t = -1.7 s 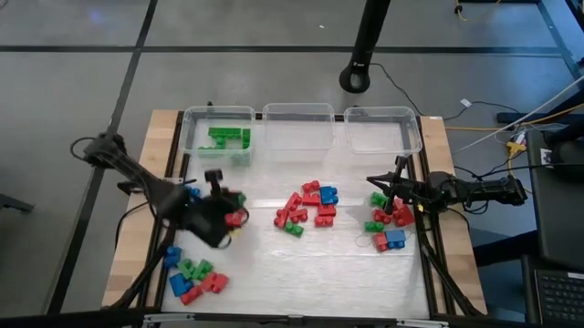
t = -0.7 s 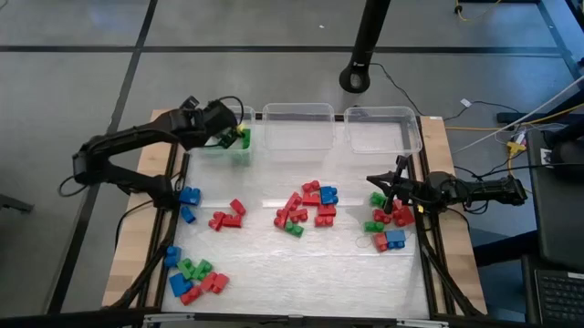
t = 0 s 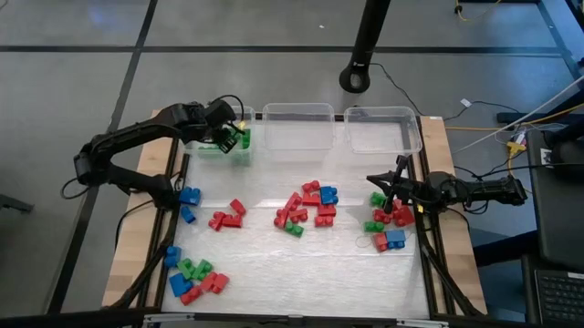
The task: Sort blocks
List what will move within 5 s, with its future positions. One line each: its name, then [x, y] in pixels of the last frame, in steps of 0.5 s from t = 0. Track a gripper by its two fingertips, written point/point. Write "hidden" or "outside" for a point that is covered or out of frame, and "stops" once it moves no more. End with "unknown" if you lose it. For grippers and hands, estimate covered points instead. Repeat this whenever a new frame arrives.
robot's left gripper: [215, 123]/[224, 132] [220, 128]/[228, 137] [232, 157]/[238, 168] [221, 211]/[228, 222] [206, 253]/[215, 262] [202, 263]/[212, 272] [202, 263]/[211, 271] [197, 266]/[207, 274] [197, 267]/[204, 273] stops

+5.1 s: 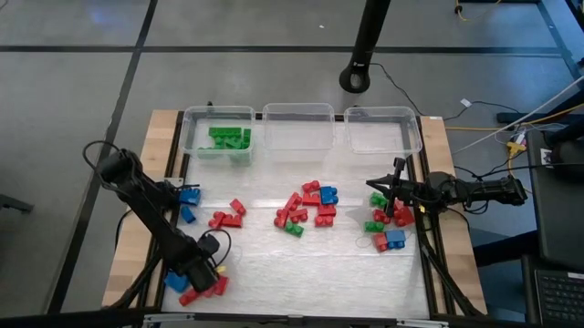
green block: hidden hidden hidden hidden hidden hidden hidden hidden [226, 133] [232, 137] [236, 139]
robot's left gripper: [200, 264]/[203, 267] [205, 253]/[206, 255] [203, 243]/[206, 246] [199, 232]/[209, 245] [201, 235]/[209, 248] [201, 237]/[206, 244] [210, 237]/[215, 245] [233, 182]/[239, 191] [221, 131]/[230, 138] [214, 116]/[225, 125] [227, 153]/[236, 164]

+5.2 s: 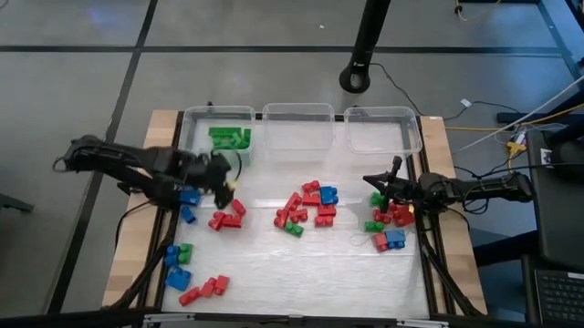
green block: [184, 253] [184, 253] hidden hidden hidden hidden hidden hidden hidden hidden [236, 208]
robot's left gripper: [227, 179]/[234, 190] [206, 230]/[214, 239] [185, 250]/[195, 259] [181, 253]/[191, 261] [183, 257]/[193, 265] [184, 255]/[193, 264] [194, 249]/[203, 258] [187, 240]/[199, 245] [192, 244]/[204, 247] [202, 241]/[208, 244] [239, 208]/[244, 213]

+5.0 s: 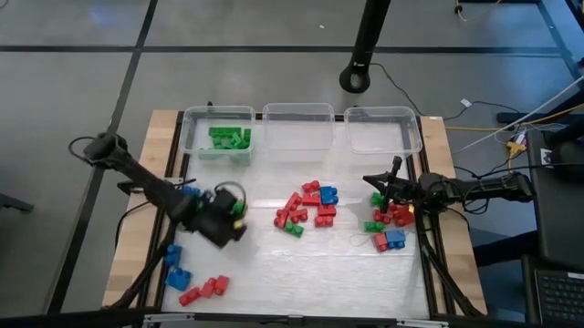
green block: [236, 208] [216, 133] hidden hidden hidden [202, 139] stops
robot's left gripper: [239, 208]/[244, 213] [230, 141]/[236, 146] [222, 121]/[233, 128] [244, 162]/[251, 173] [248, 193]/[252, 206] [244, 205]/[246, 218] stops
robot's right gripper: [363, 178]/[363, 177] [363, 179]/[363, 178] [363, 178]/[363, 177] [360, 192]/[361, 179] [332, 211]/[328, 192] [305, 235]/[300, 218] [298, 236]/[297, 221] [296, 236]/[295, 221] [296, 237]/[296, 222] [293, 237]/[293, 224] [294, 235]/[293, 226]

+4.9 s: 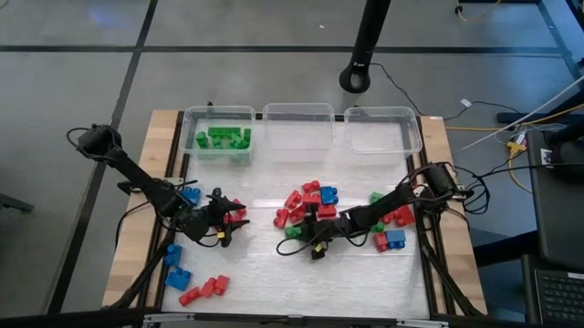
green block: [294, 232] [279, 198] [265, 164] [248, 136] [235, 131] [234, 137] stops
robot's left gripper: [246, 208]/[250, 220] [246, 208]/[249, 221] [246, 208]/[249, 221] [245, 208]/[249, 221] [245, 208]/[249, 221] [245, 208]/[249, 221] [245, 208]/[248, 220] [249, 200]/[253, 213] [252, 196]/[256, 210] stops
robot's right gripper: [294, 234]/[293, 227] [291, 215]/[291, 206] [275, 167]/[277, 158] [244, 134]/[246, 125] [233, 131]/[236, 119] [241, 138]/[243, 120] [311, 174]/[307, 155] [357, 216]/[353, 199] [373, 235]/[370, 218] [371, 234]/[369, 218] [369, 230]/[368, 222]

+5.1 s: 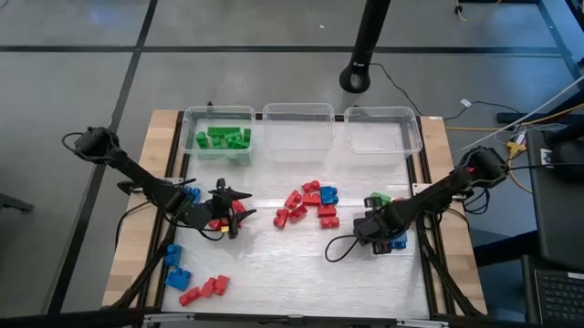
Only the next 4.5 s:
green block: hidden hidden hidden [255, 132] [242, 122] [237, 130] stops
robot's left gripper: [252, 196]/[256, 209] [252, 196]/[256, 209] [252, 196]/[256, 209] [252, 196]/[256, 209] [252, 197]/[256, 210] [252, 199]/[255, 212] [252, 199]/[255, 212] [260, 199]/[263, 212] [269, 194]/[272, 208] [269, 194]/[272, 207]
robot's right gripper: [369, 230]/[367, 222] [340, 220]/[338, 211] [282, 174]/[282, 164] [253, 140]/[255, 131] [234, 122]/[236, 113] [238, 130]/[241, 110] [275, 157]/[272, 135] [339, 198]/[335, 177] [370, 203]/[376, 186] [374, 204]/[382, 188]

